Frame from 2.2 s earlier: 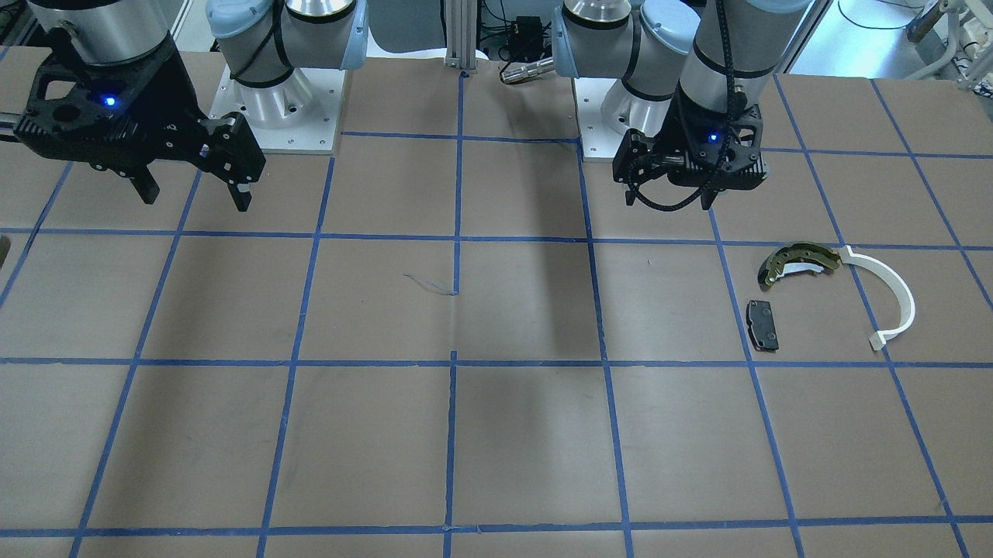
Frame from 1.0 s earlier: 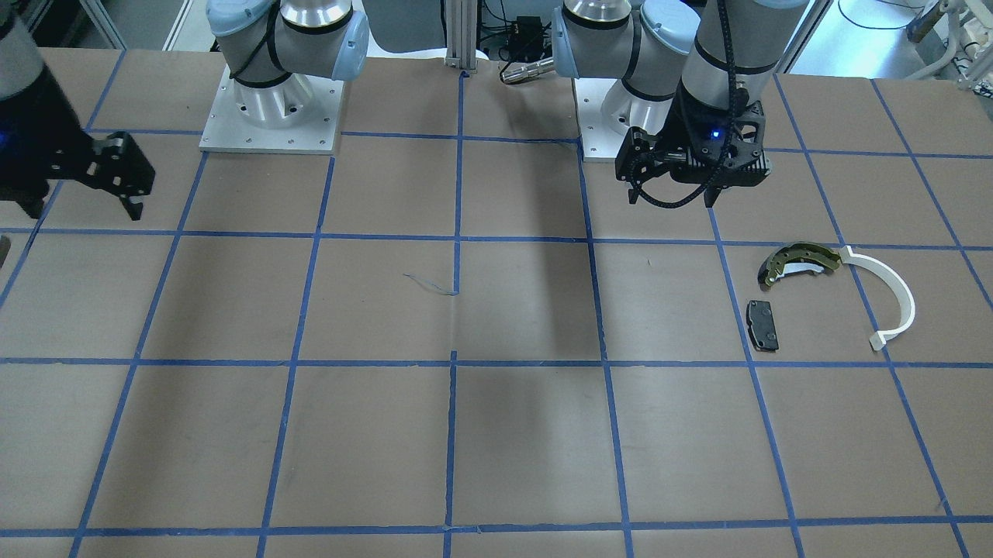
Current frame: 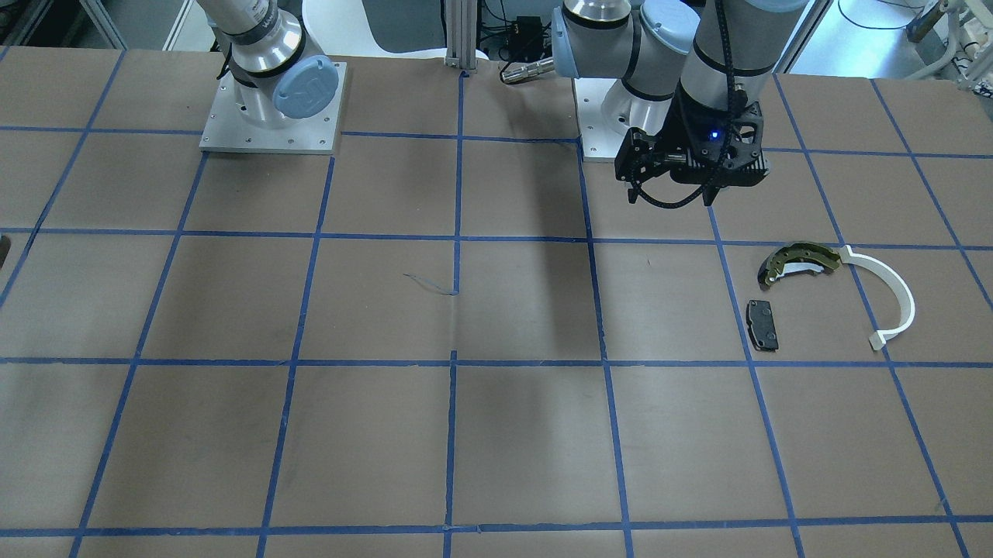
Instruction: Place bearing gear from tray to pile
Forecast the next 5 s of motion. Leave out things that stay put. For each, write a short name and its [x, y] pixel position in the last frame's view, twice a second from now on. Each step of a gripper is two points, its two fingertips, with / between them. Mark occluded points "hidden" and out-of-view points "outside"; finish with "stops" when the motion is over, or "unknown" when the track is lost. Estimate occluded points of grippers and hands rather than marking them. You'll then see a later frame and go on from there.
small black bearing gear: hidden hidden hidden hidden hidden hidden hidden hidden hidden [64, 332] [165, 331]
robot's right gripper: outside outside outside outside outside outside outside outside outside outside [198, 330]/[183, 340]

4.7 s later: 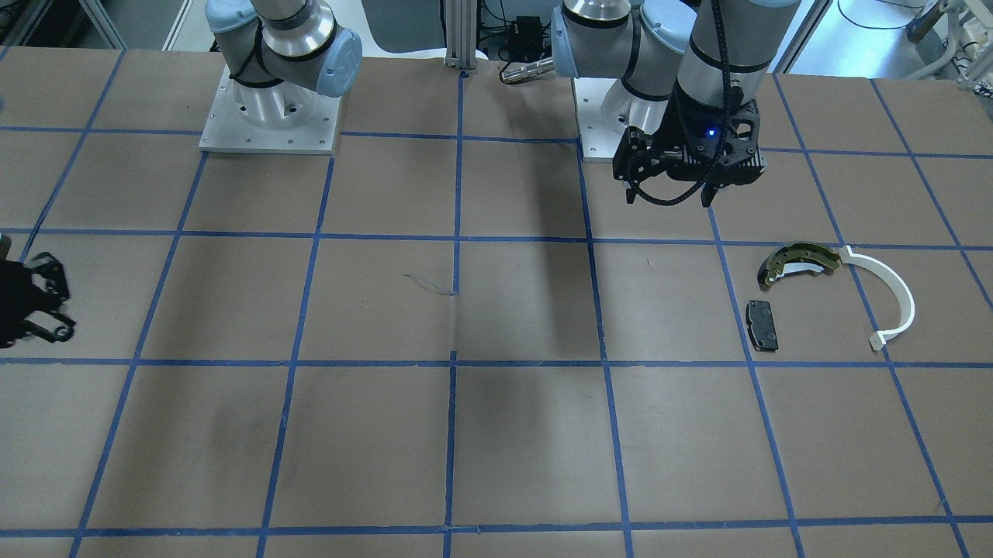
small black bearing gear: [64, 332] [237, 330] [410, 329] [500, 330] [509, 333] hidden hidden hidden hidden hidden hidden
robot's left gripper: [699, 205]/[631, 201] [702, 207]/[634, 204] [708, 215]/[639, 213] [704, 220]/[636, 217] [685, 247]/[621, 247] [630, 291]/[571, 297] [581, 325]/[528, 344] [557, 334]/[509, 358] [533, 325]/[487, 347] [527, 319]/[496, 333] [519, 324]/[505, 330]
robot's right gripper: [69, 321]/[53, 334] [290, 331]/[274, 340] [460, 316]/[445, 322] [495, 307]/[464, 317] [421, 332]/[361, 351] [262, 341]/[191, 360] [84, 317]/[10, 339] outside outside outside outside

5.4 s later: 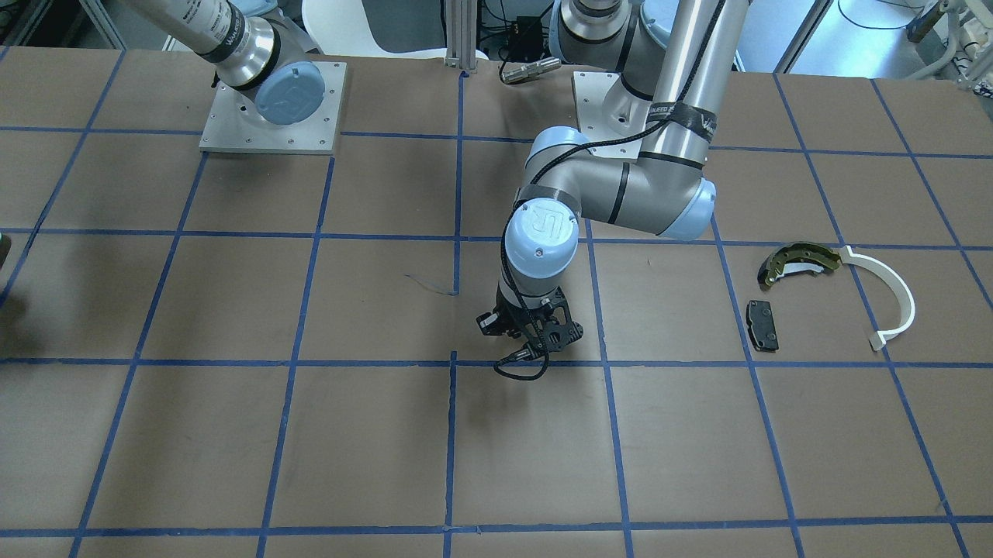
robot's left gripper: [517, 327]/[509, 331] [539, 332]/[532, 335] [660, 330]/[651, 331] [769, 313]/[760, 314] [826, 296]/[818, 296] [824, 304]/[817, 304] [811, 321]/[804, 320] [806, 325]/[798, 324] [824, 329]/[782, 326] [790, 352]/[733, 349] [659, 355]/[601, 350]
robot's right gripper: outside outside outside outside [167, 311]/[149, 314] [364, 317]/[349, 316] [470, 328]/[457, 325] [488, 333]/[450, 324] [409, 312]/[346, 302] [287, 218]/[211, 210] [255, 186]/[172, 178]

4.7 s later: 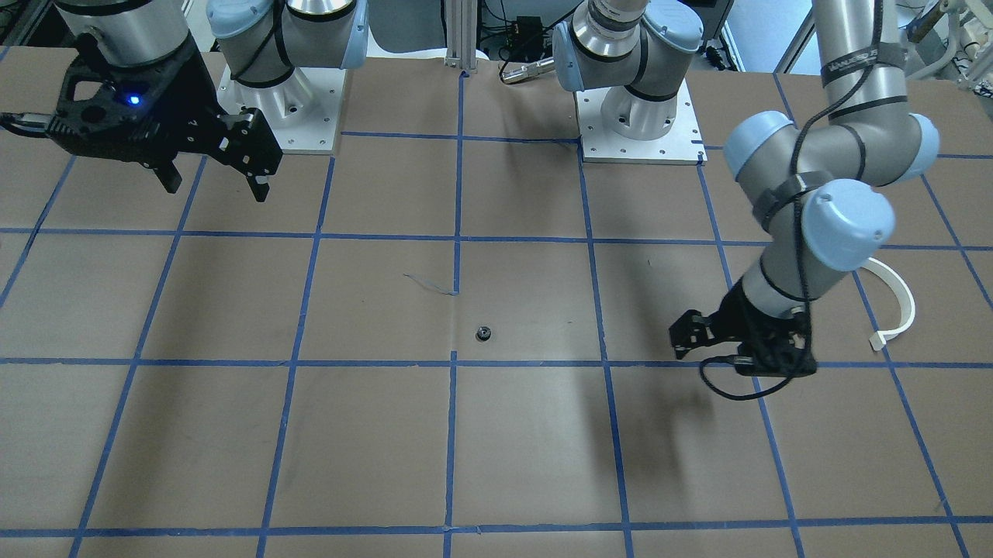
robot's left gripper: [736, 355]/[679, 353] [620, 352]/[562, 344] [548, 333]/[493, 323] [523, 330]/[475, 318] [516, 336]/[472, 325] [503, 333]/[467, 323] [501, 333]/[467, 323] [497, 338]/[469, 330] [492, 337]/[479, 333] [585, 352]/[570, 349] [768, 357]/[753, 355]

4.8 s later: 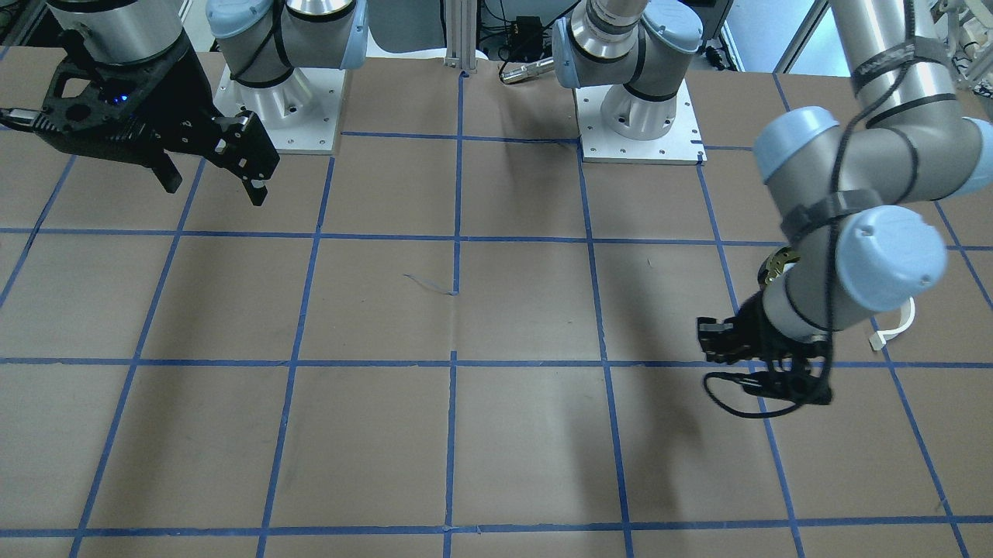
small black bearing gear: hidden [842, 344] [836, 339] [828, 334] [822, 330] stops
robot's left gripper: [720, 357]/[704, 355] [846, 349]/[831, 348] [854, 346]/[841, 346] [839, 337]/[827, 337] [829, 331]/[816, 331] [826, 330]/[813, 330] [840, 328]/[805, 329] [881, 331]/[830, 335] [881, 320]/[821, 329] [828, 263]/[753, 263] [745, 246]/[668, 242]

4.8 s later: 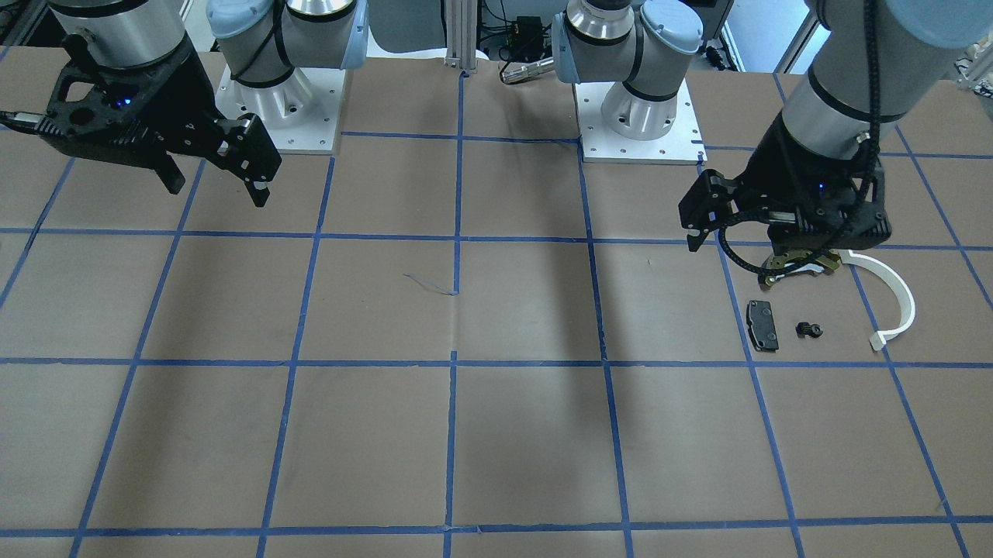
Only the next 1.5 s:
robot's left gripper: [767, 250]/[690, 246] [713, 231]/[637, 225] [702, 205]/[631, 199] [708, 194]/[637, 188]

